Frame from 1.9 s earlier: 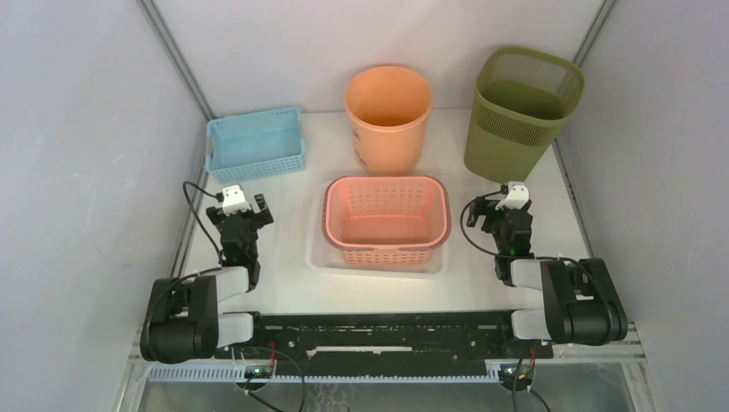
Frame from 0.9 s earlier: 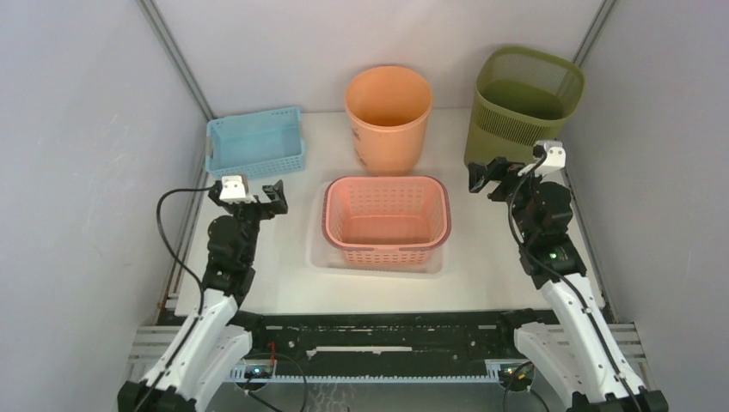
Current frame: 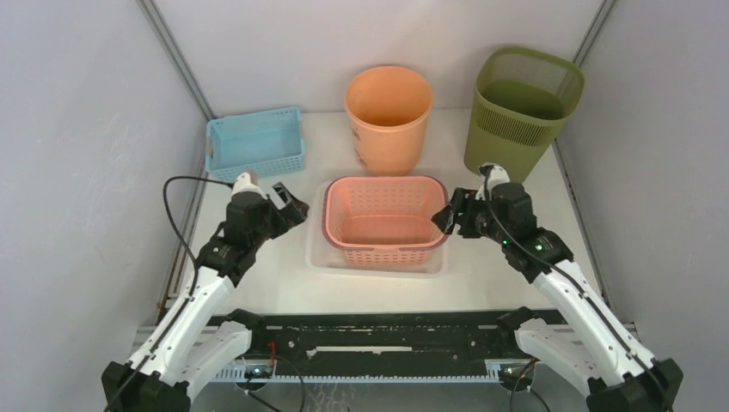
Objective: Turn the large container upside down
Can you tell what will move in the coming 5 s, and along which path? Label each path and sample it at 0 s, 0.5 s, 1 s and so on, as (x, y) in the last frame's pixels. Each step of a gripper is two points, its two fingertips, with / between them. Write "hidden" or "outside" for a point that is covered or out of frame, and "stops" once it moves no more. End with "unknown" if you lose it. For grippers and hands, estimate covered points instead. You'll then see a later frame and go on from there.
pink perforated basket: (386, 222) (386, 222) (385, 221) (421, 209) (457, 197) (492, 187) (484, 187) (476, 186) (443, 182) (449, 178) (484, 171)
white perforated tray: (377, 229) (377, 229) (377, 229) (377, 229) (377, 229) (377, 229) (366, 229) (351, 230) (318, 230) (302, 230) (300, 230)
robot's left gripper: (279, 219)/(305, 205) (294, 216)/(325, 211) (298, 221)/(331, 218) (294, 213)/(328, 209) (267, 189)/(300, 184) (329, 201)/(361, 200) (351, 215)/(382, 213) (303, 229)/(332, 219) (258, 229)/(285, 211) (241, 228)/(264, 205) (249, 220)/(271, 198)
robot's right gripper: (434, 217)/(455, 218) (427, 209)/(449, 209) (425, 214)/(442, 214) (431, 207)/(436, 207) (480, 171)/(487, 171) (562, 194)/(570, 196) (557, 196)/(565, 198) (544, 194)/(551, 196) (507, 176)/(514, 176) (501, 156)/(508, 155) (505, 151)/(511, 148)

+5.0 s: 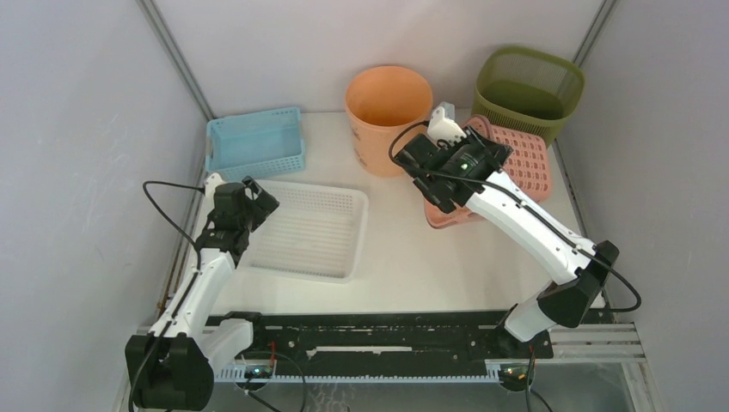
pink perforated basket: (486, 171) (492, 144) (457, 150) (447, 167) (429, 208) (394, 221) (357, 226) (346, 228) stops
white perforated tray: (300, 230) (300, 230) (300, 230) (300, 230) (295, 231) (268, 228) (234, 229) (223, 230) stops
robot's left gripper: (249, 220)/(271, 198) (252, 219)/(274, 197) (265, 216)/(288, 196) (276, 207)/(302, 190) (300, 181)/(330, 171) (302, 187)/(335, 178) (301, 189)/(334, 181) (340, 190)/(372, 185) (389, 200)/(422, 194) (386, 208)/(420, 202) (383, 216)/(415, 211)
robot's right gripper: (505, 150)/(510, 147) (526, 133)/(533, 132) (486, 144)/(492, 142) (509, 162)/(516, 162) (483, 213)/(489, 213) (448, 221)/(453, 221) (398, 212)/(404, 212) (402, 202)/(433, 204) (456, 209)/(486, 216) (453, 224)/(480, 229) (448, 228)/(473, 232)

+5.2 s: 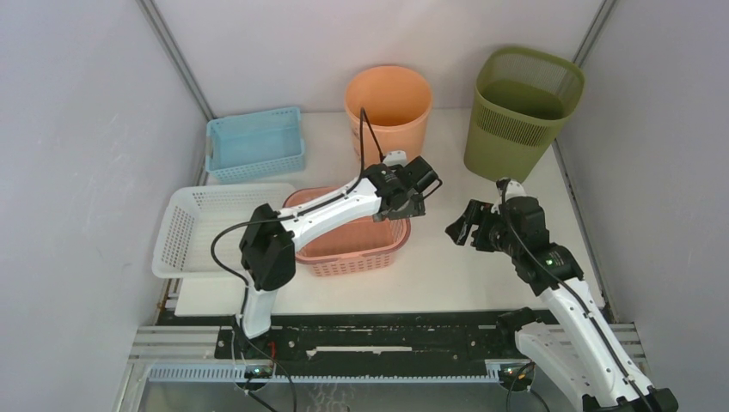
pink perforated basket: (346, 228) (361, 220) (394, 208) (474, 187) (508, 196) (487, 204) (470, 204) (460, 216) (468, 225) stops
robot's left gripper: (386, 215)/(413, 211) (396, 215)/(402, 215) (446, 189)/(452, 188) (490, 160)/(493, 158) (495, 164)/(495, 161) (464, 177)/(462, 174) (437, 206)/(433, 194) (423, 223)/(422, 210) (399, 247)/(415, 235) (363, 246)/(390, 238) (320, 223)/(350, 213)
robot's right gripper: (448, 229)/(472, 232) (448, 229)/(470, 232) (471, 209)/(497, 211) (511, 206)/(542, 211) (526, 210)/(559, 216) (519, 209)/(552, 214) (503, 214)/(534, 218) (494, 215)/(523, 218) (483, 219)/(511, 221) (470, 220)/(496, 221) (387, 236)/(405, 231)

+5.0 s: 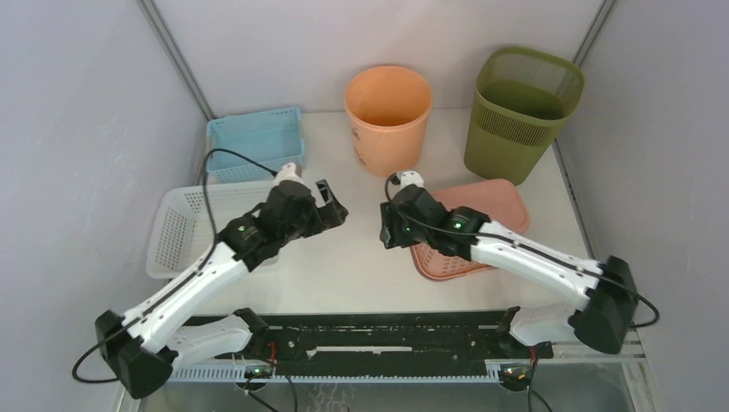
pink perforated basket: (470, 228) (492, 224) (544, 225) (554, 226) stops
robot's left gripper: (315, 221)/(344, 210) (294, 222)/(323, 210) (291, 222)/(320, 210) (268, 220)/(298, 205) (268, 226)/(297, 212) (274, 227)/(303, 214) (276, 213)/(302, 194) (264, 209)/(279, 182) (265, 204)/(274, 176) (268, 211)/(276, 193) (291, 216)/(300, 206)
robot's right gripper: (383, 236)/(400, 232) (408, 234)/(424, 234) (453, 225)/(468, 231) (432, 214)/(449, 217) (421, 226)/(439, 227) (422, 227)/(439, 228) (422, 227)/(439, 228) (422, 230)/(439, 230) (418, 234)/(434, 233) (414, 238)/(430, 237) (412, 238)/(428, 237)

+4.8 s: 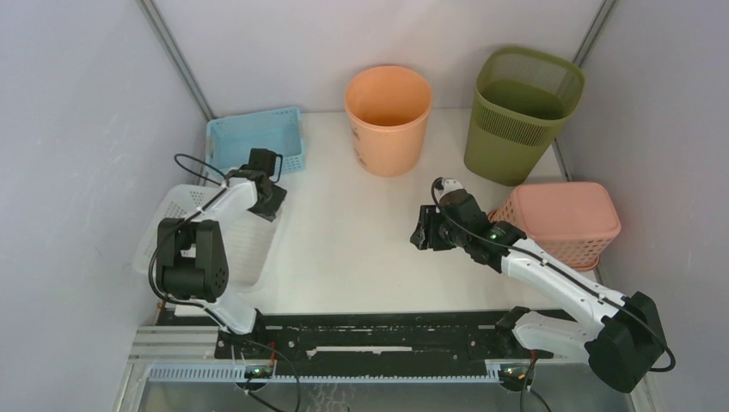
white perforated tray: (210, 236) (259, 207) (319, 208) (342, 222) (358, 231) (358, 232) (358, 232) (358, 232) (358, 232) (363, 231) (381, 240)
robot's left gripper: (274, 215)/(281, 203) (323, 219)/(332, 214) (366, 248)/(375, 248) (392, 280)/(413, 283) (403, 271)/(436, 282) (310, 214)/(341, 214) (263, 236)/(294, 230) (240, 248)/(269, 240) (241, 250)/(269, 245) (249, 252)/(277, 247) (262, 248)/(290, 243)
robot's right gripper: (411, 239)/(427, 238) (419, 234)/(435, 234) (439, 230)/(453, 231) (451, 228)/(466, 230) (449, 228)/(471, 231) (436, 225)/(459, 226) (345, 216)/(372, 213) (301, 205)/(327, 205) (307, 217)/(331, 218) (317, 232)/(338, 232) (340, 232)/(355, 232)

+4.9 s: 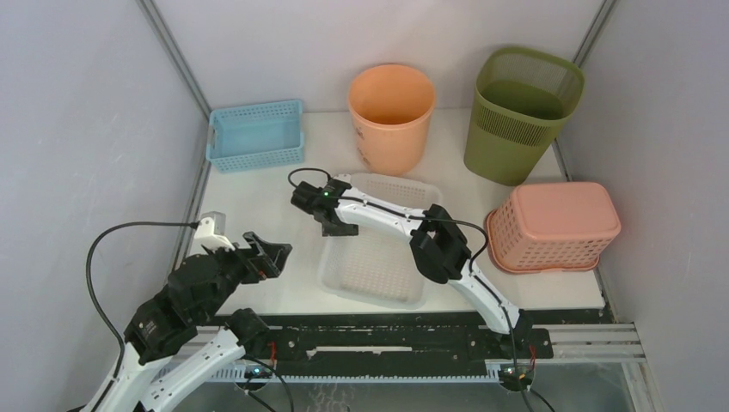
white perforated tray: (380, 240) (382, 240) (382, 240) (386, 238) (388, 234) (359, 220) (339, 212) (325, 207) (306, 203) (292, 214) (286, 223)
robot's left gripper: (261, 249)/(289, 244) (265, 247)/(294, 243) (266, 248)/(295, 244) (265, 248)/(293, 245) (266, 249)/(294, 246) (254, 246)/(283, 242) (239, 239)/(268, 233) stops
robot's right gripper: (340, 233)/(355, 232) (339, 234)/(358, 233) (334, 234)/(346, 233) (343, 238)/(349, 238) (344, 238)/(349, 238) (321, 218)/(325, 217) (337, 193)/(339, 194) (321, 197)/(323, 198) (306, 178)/(305, 179) (306, 189)/(305, 191) (316, 202)/(319, 215)

